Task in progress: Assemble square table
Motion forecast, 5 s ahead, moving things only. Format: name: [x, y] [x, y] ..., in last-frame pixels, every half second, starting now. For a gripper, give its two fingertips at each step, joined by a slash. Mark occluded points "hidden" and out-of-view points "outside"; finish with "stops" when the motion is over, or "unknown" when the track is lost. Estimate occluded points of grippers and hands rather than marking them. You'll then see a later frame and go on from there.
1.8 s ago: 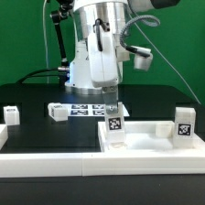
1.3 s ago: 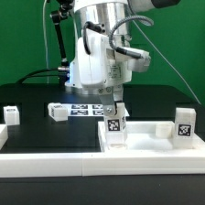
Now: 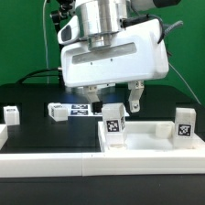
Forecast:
gripper: [100, 112]/[129, 111] [93, 113]/[130, 111] [102, 112]/[119, 112] [103, 112]/[118, 112] [108, 111]/[115, 112] [113, 111]/[112, 112] [117, 111]/[110, 113] [119, 111]/[107, 115] [108, 110]/[113, 113] [99, 111]/[118, 112] [99, 113]/[132, 114]

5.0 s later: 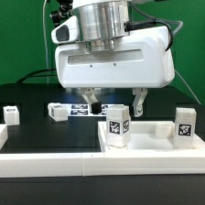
gripper: [99, 113]/[132, 114] [99, 114]/[134, 115] [108, 115]/[123, 115] [108, 114]/[120, 116] [114, 113]/[116, 117] [115, 113]/[112, 117] [115, 111]/[116, 120] [108, 111]/[124, 119] [102, 111]/[131, 117] [104, 112]/[141, 117] [102, 113]/[133, 115]

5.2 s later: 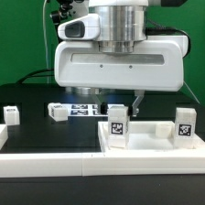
gripper: [105, 113]/[129, 115] [110, 113]/[126, 115] [113, 113]/[123, 116] [117, 113]/[122, 117] [121, 113]/[119, 118] [118, 111]/[123, 118] [114, 113]/[133, 121] [109, 113]/[140, 120] [104, 115]/[142, 118] [105, 116]/[138, 117] [112, 116]/[129, 117]

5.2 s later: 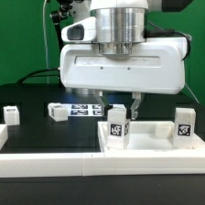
gripper: [111, 116]/[128, 117] [114, 116]/[126, 119] [116, 115]/[124, 119] [119, 115]/[120, 119] [122, 115]/[118, 120] [122, 111]/[124, 123] [114, 112]/[132, 122] [107, 111]/[137, 120] [102, 114]/[139, 118] [100, 118]/[139, 119] [109, 118]/[128, 119]

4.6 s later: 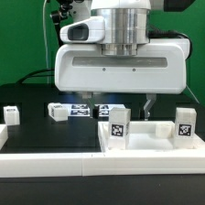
gripper: [99, 118]/[139, 119] [110, 118]/[127, 119] [109, 117]/[126, 119] [109, 117]/[120, 120] [110, 116]/[115, 120] [113, 116]/[113, 120] [115, 115]/[109, 118] [119, 115]/[107, 121] [129, 107]/[119, 115] [137, 102]/[134, 111] [137, 105]/[134, 115]

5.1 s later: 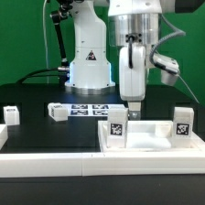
gripper: [138, 107]/[136, 117] [139, 112]/[139, 123] [143, 113]/[144, 124] [150, 112]/[152, 125] [148, 114]/[151, 127] [144, 113]/[148, 129] [143, 114]/[146, 129] [140, 118]/[144, 131] [137, 122]/[141, 133] [137, 125]/[140, 131] [138, 127]/[138, 129]

